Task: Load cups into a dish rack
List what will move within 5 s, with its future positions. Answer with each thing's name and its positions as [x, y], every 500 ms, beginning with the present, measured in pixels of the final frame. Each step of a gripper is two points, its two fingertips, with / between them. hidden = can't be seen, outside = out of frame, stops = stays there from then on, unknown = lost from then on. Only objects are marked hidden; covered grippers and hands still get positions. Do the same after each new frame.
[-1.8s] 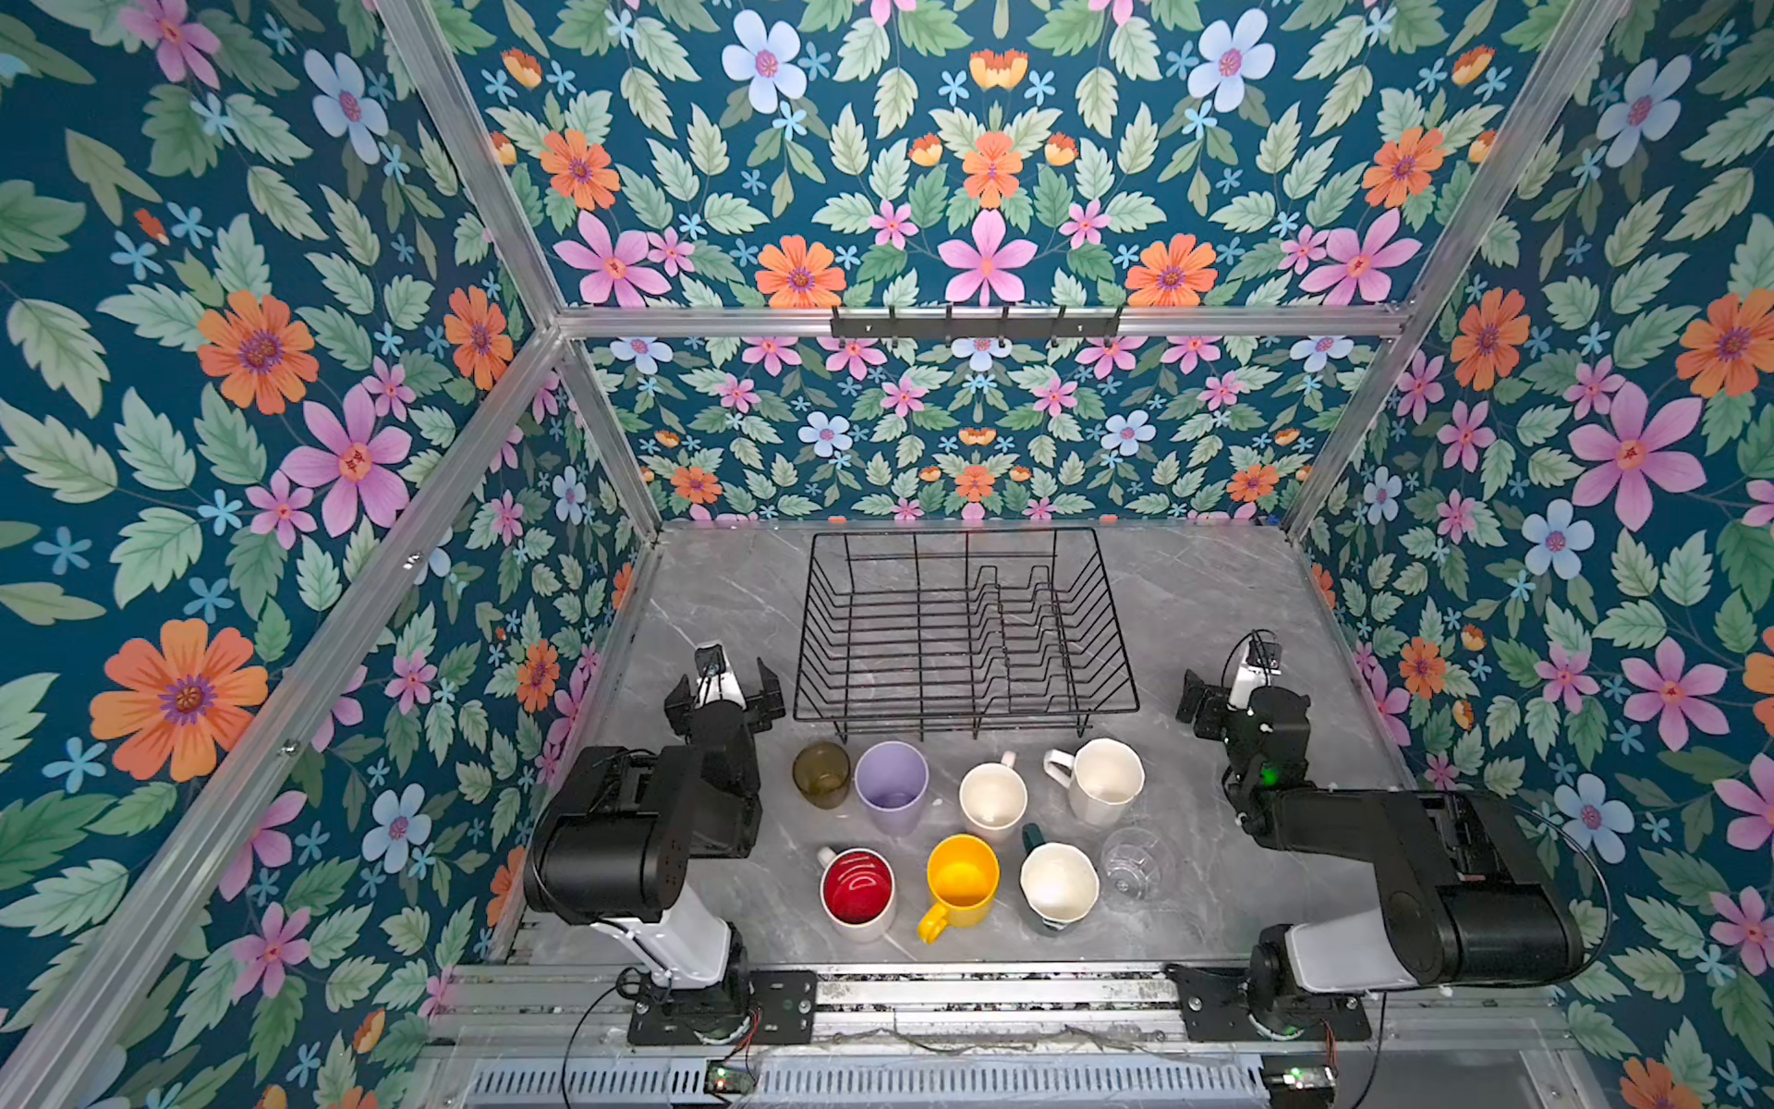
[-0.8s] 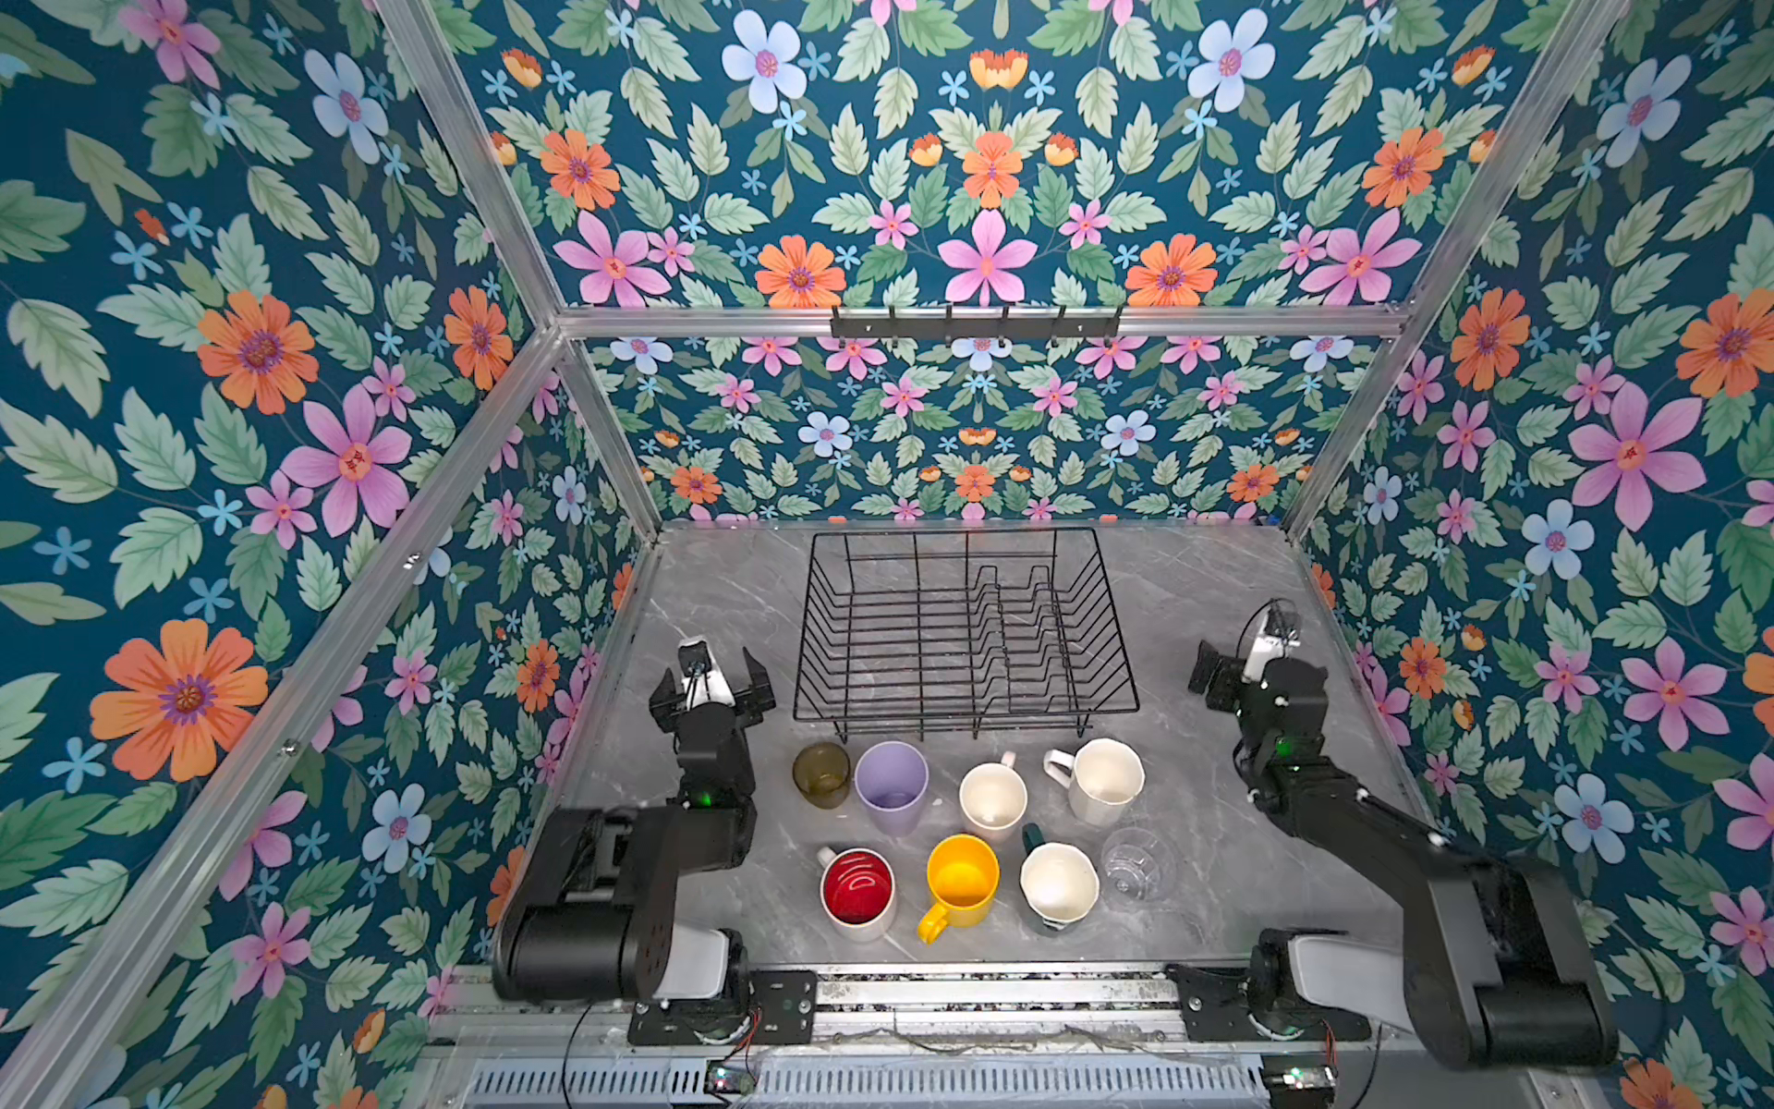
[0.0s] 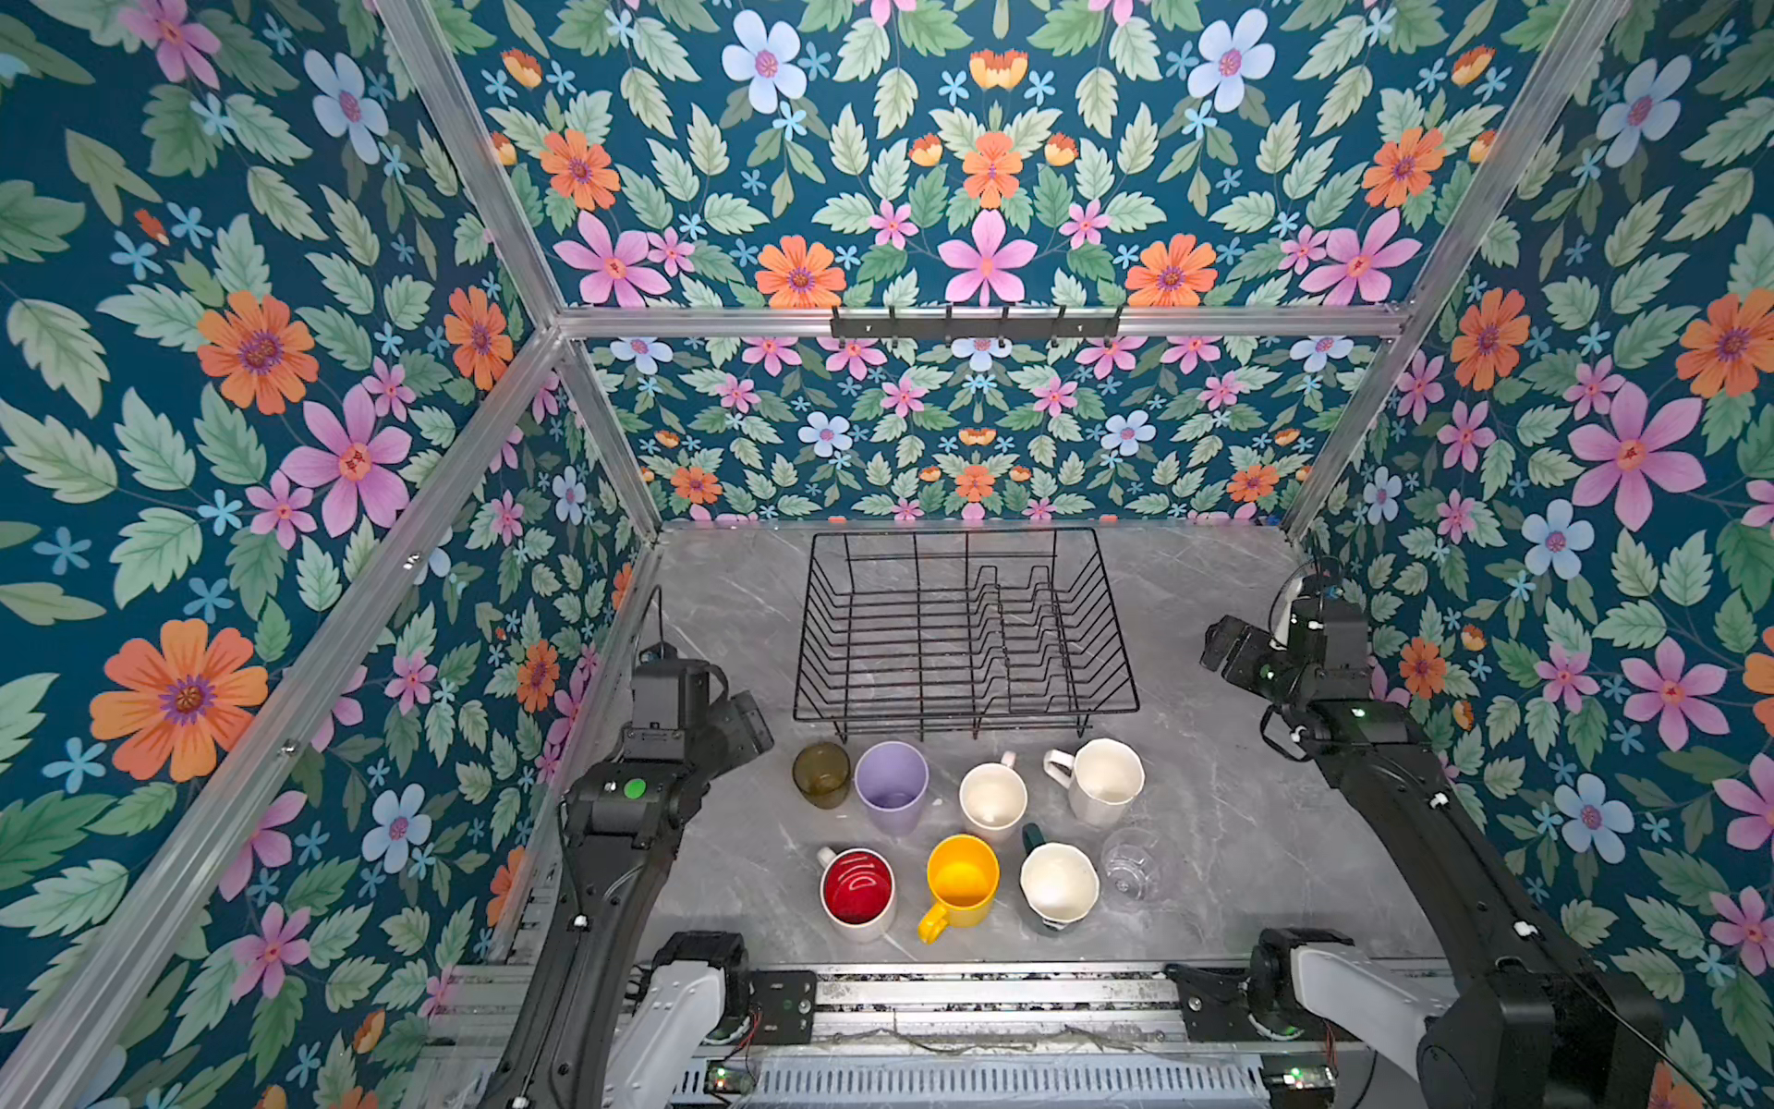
white mug with red interior: [859, 890] [859, 890] [859, 890] [859, 890] [859, 890] [852, 876] [840, 853] [799, 775] [876, 675] [916, 619] [923, 618]
robot's left gripper: [699, 743]/[760, 716] [759, 821]/[818, 803] [785, 872]/[837, 860] [807, 894]/[854, 889] [809, 898]/[843, 892] [823, 890]/[831, 888] [806, 873]/[811, 872] [750, 779]/[756, 778] [851, 665]/[856, 667] [890, 597]/[894, 600] [901, 589]/[903, 592]
robot's right gripper: [1210, 628]/[1275, 655] [1203, 643]/[1269, 670] [1195, 648]/[1259, 675] [1193, 649]/[1257, 676] [1189, 654]/[1252, 680] [1189, 656]/[1252, 682] [1188, 652]/[1250, 678] [1187, 637]/[1247, 660] [1165, 614]/[1214, 627] [1129, 593]/[1148, 595] [1070, 591]/[1077, 588]

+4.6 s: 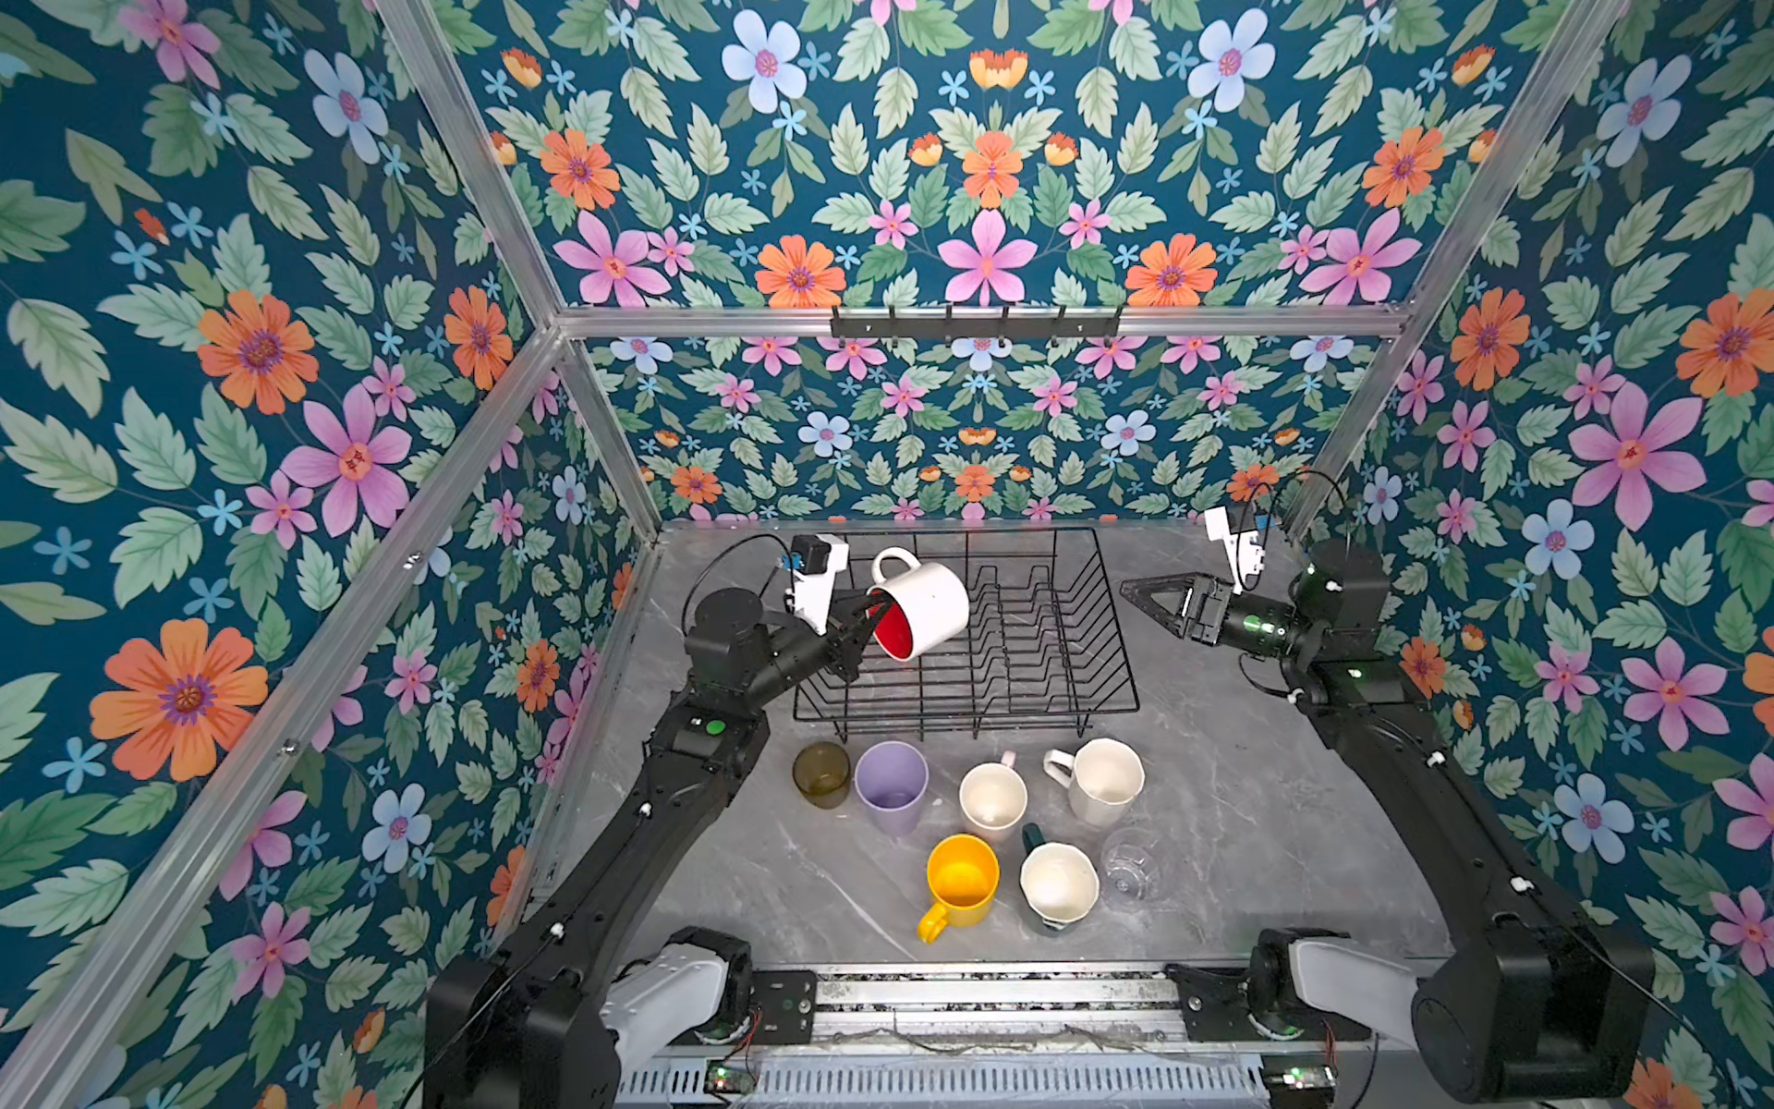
robot's left gripper: [889, 591]/[892, 594] [903, 589]/[904, 592] [912, 604]/[913, 608] [914, 612]/[914, 615] [914, 614]/[914, 617] [914, 615]/[914, 619] [913, 616]/[914, 620] [913, 615]/[913, 618] [913, 613]/[914, 616] [911, 602]/[914, 613] [905, 591]/[917, 629]
robot's right gripper: [1122, 587]/[1136, 588] [1059, 596]/[1065, 591] [1029, 612]/[1032, 591] [996, 612]/[999, 587] [953, 633]/[956, 601] [927, 653]/[930, 619] [918, 656]/[922, 623] [913, 655]/[916, 626] [912, 652]/[915, 624] [911, 641]/[917, 616] [918, 633]/[930, 610]

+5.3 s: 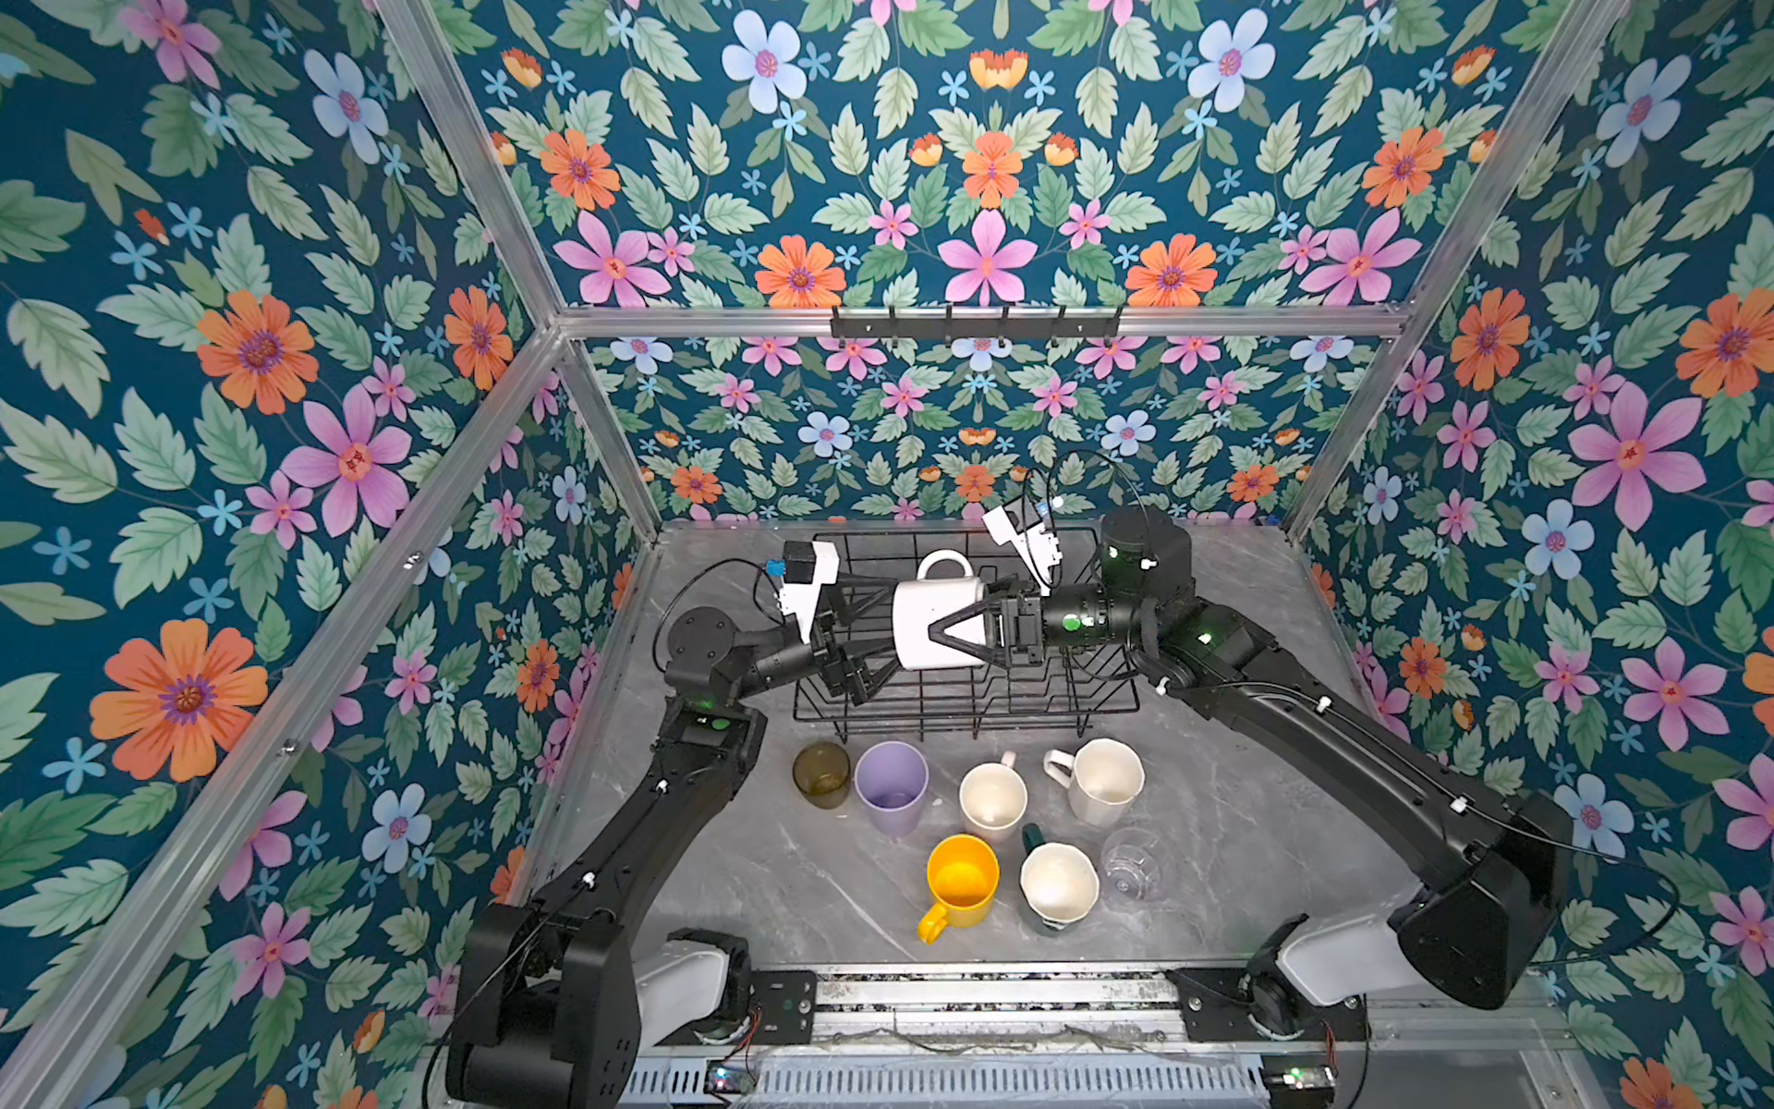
white mug with red interior: [940, 618] [1028, 593] [1070, 591] [1067, 578] [1064, 569] [1064, 575] [1061, 581] [1056, 586] stops
robot's left gripper: [897, 583]/[921, 638] [854, 558]/[903, 594] [739, 539]/[818, 545] [697, 572]/[783, 572] [683, 577]/[771, 575] stops
robot's right gripper: [932, 628]/[946, 606] [1016, 595]/[1042, 589] [1048, 580]/[1096, 584] [1041, 569]/[1093, 571] [1036, 555]/[1089, 559] [1035, 562]/[1087, 566] [1032, 572]/[1083, 575] [1026, 581]/[1076, 585] [1024, 590]/[1072, 594] [1022, 577]/[1072, 582] [1030, 542]/[1086, 548]

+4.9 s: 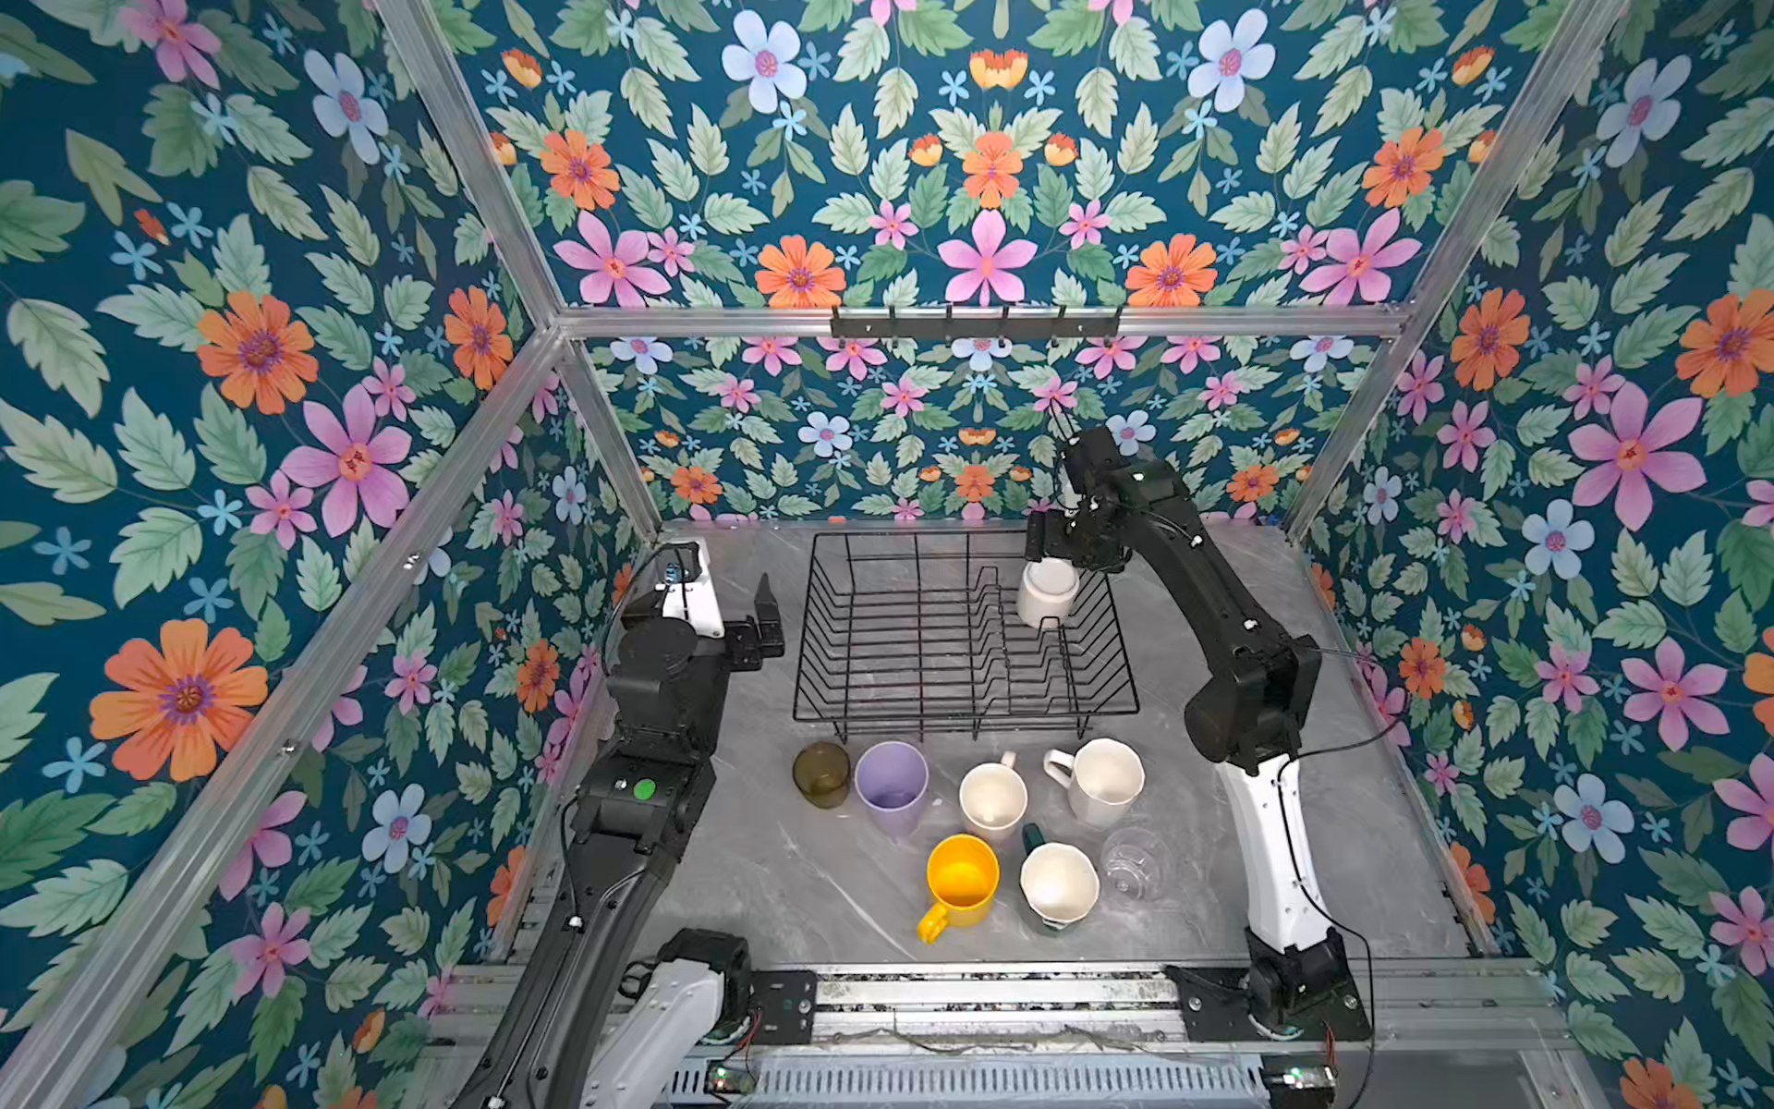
tall white mug: [1100, 782] [1100, 782] [1100, 782] [1100, 782] [1100, 782] [1098, 782] [1097, 774] [1107, 760] [1117, 746] [1065, 657] [1028, 579]
robot's left gripper: [677, 582]/[767, 579] [676, 584]/[765, 580] [678, 586]/[766, 582] [677, 586]/[765, 582] [676, 586]/[764, 582] [676, 586]/[764, 582] [676, 586]/[764, 582] [673, 587]/[761, 581] [676, 589]/[765, 585] [785, 572]/[856, 604] [870, 579]/[901, 634]
robot's right gripper: [1026, 549]/[1081, 555] [1032, 553]/[1089, 557] [1059, 588]/[1117, 590] [1108, 720]/[1157, 717] [1118, 773]/[1149, 773] [1118, 772]/[1135, 772] [1127, 767]/[1129, 767] [1140, 747]/[1142, 747] [1156, 738]/[1158, 738] [1103, 658]/[1104, 658] [1071, 586]/[1071, 587]

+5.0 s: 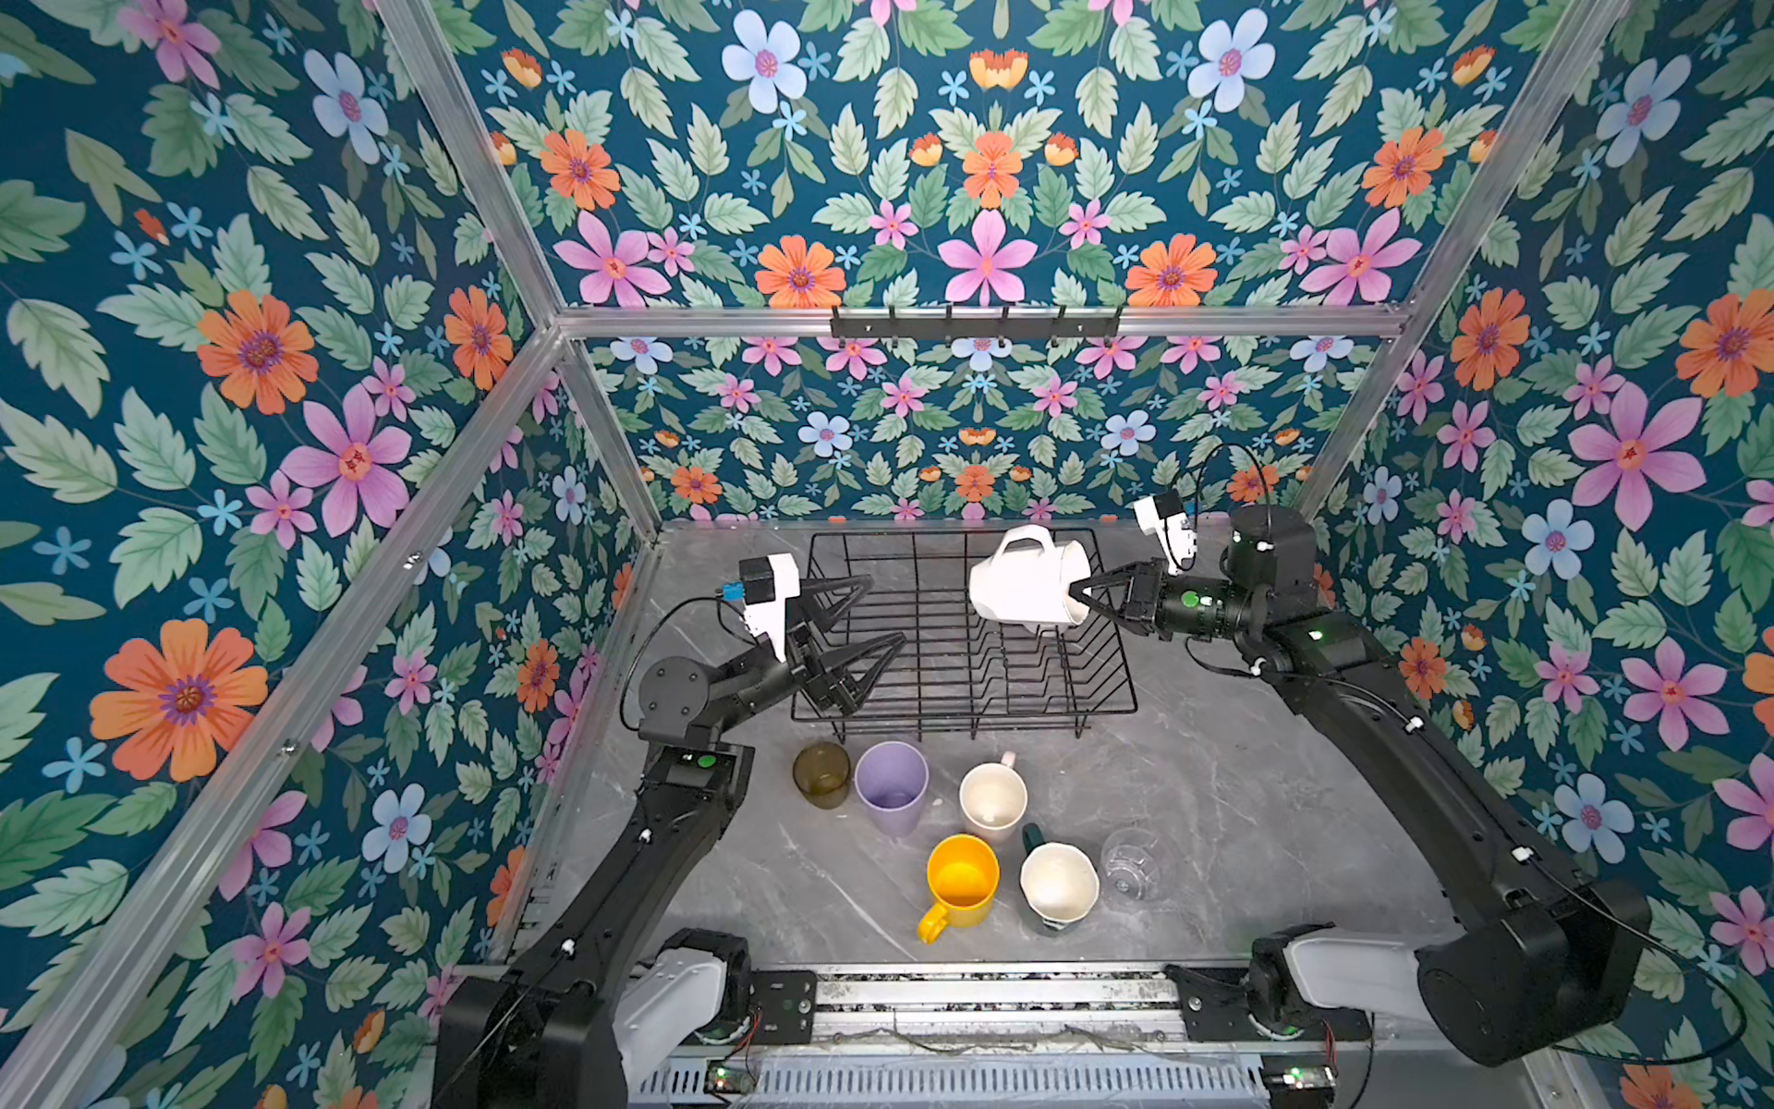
tall white mug: [1028, 579] [981, 587] [953, 606] [924, 613] [901, 618] [894, 617] [892, 615] [889, 606] [889, 544] [923, 530] [957, 533]
robot's left gripper: [870, 579]/[901, 634] [885, 580]/[906, 643] [890, 583]/[911, 647] [895, 593]/[911, 660] [897, 597]/[910, 667] [899, 601]/[908, 661] [896, 597]/[907, 655] [890, 593]/[908, 650] [871, 536]/[910, 569] [883, 525]/[930, 545] [930, 527]/[978, 550]
robot's right gripper: [1071, 586]/[1071, 587] [1025, 581]/[1025, 581] [997, 601]/[997, 602] [963, 604]/[963, 605] [940, 611]/[940, 611] [929, 615]/[929, 615] [928, 611]/[928, 611] [936, 594]/[936, 597] [1061, 564]/[1085, 579] [1113, 589]/[1157, 603] [1110, 609]/[1156, 620]

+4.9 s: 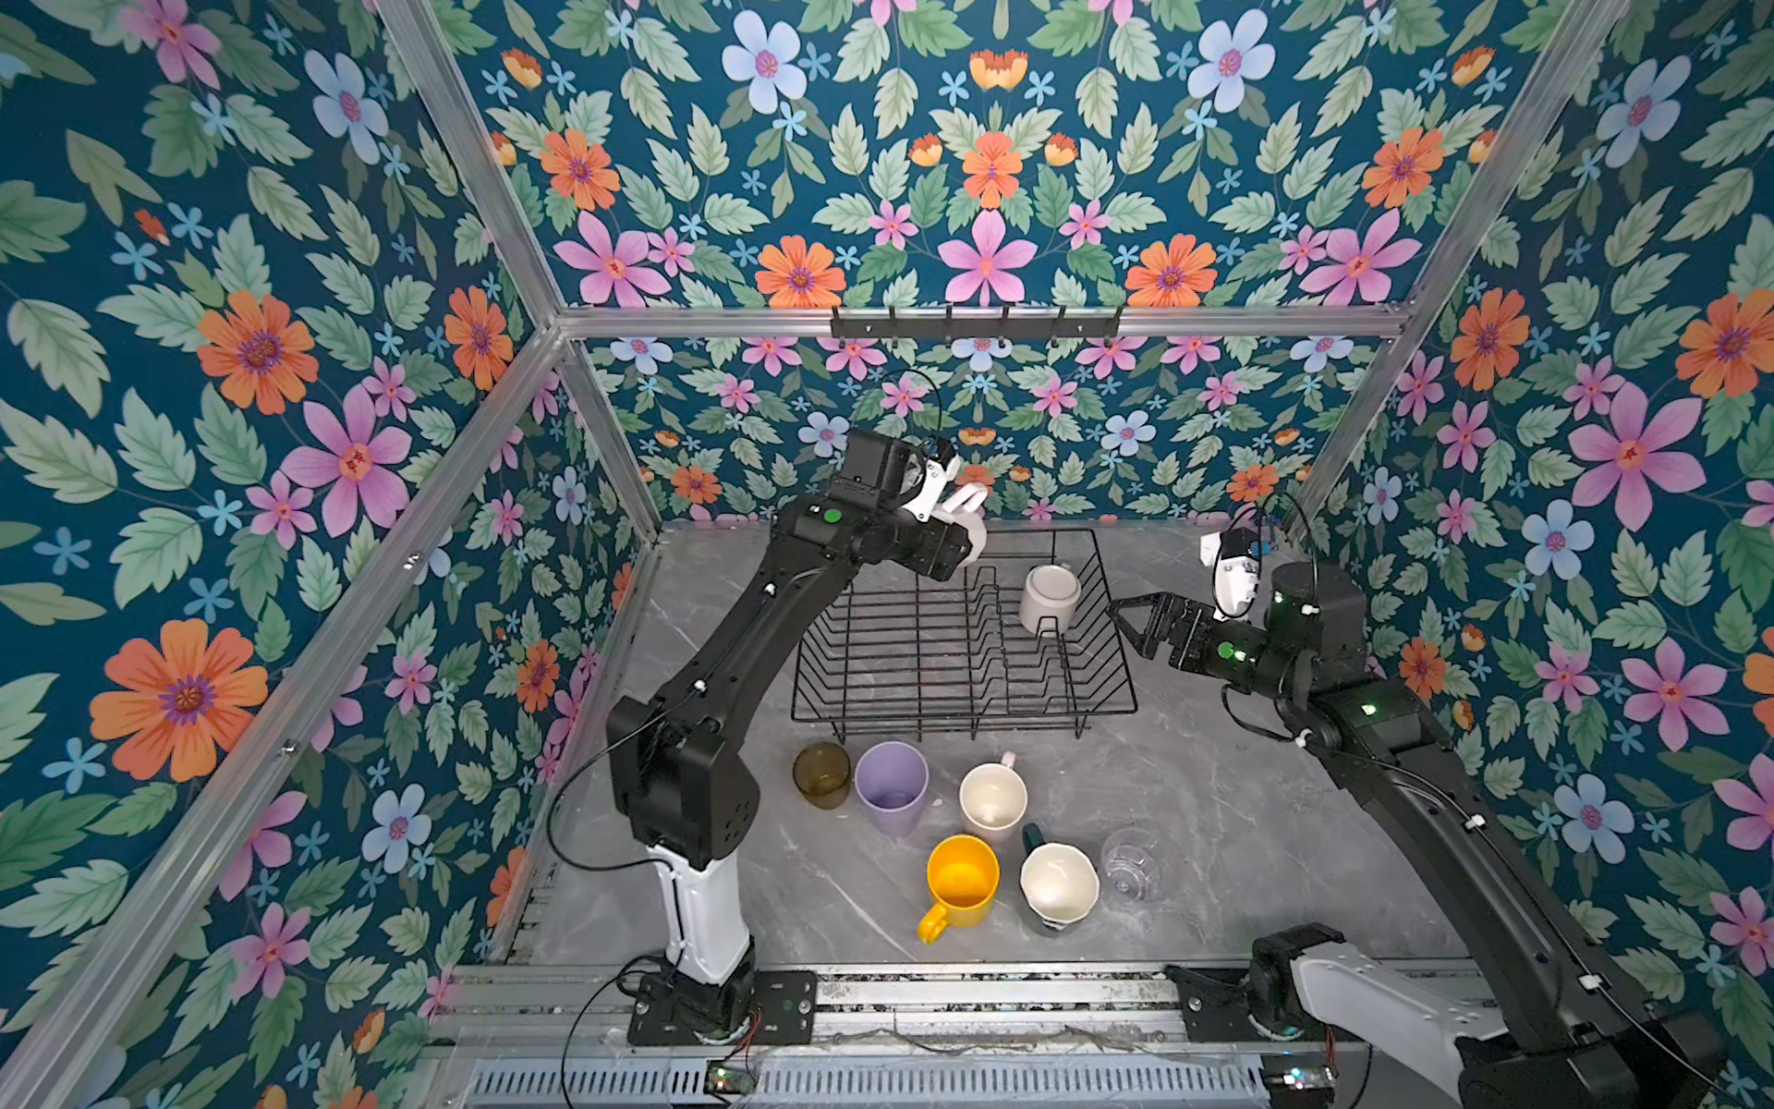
tall white mug: [954, 530] [973, 546] [984, 571] [986, 587] stops
robot's left gripper: [924, 525]/[971, 548] [945, 538]/[990, 561] [962, 567]/[1004, 592] [967, 582]/[1008, 608] [968, 587]/[1009, 610] [967, 586]/[1009, 608] [960, 584]/[1012, 611] [950, 543]/[1008, 570] [859, 518]/[932, 533] [791, 532]/[865, 530] [774, 539]/[849, 535]
robot's right gripper: [1110, 605]/[1157, 616] [1106, 622]/[1153, 631] [1102, 634]/[1149, 642] [1100, 637]/[1147, 645] [1099, 641]/[1145, 650] [1098, 644]/[1144, 652] [1099, 644]/[1145, 652] [1109, 643]/[1159, 648] [1077, 742]/[1117, 729] [1079, 839]/[1107, 824] [1069, 858]/[1090, 846]

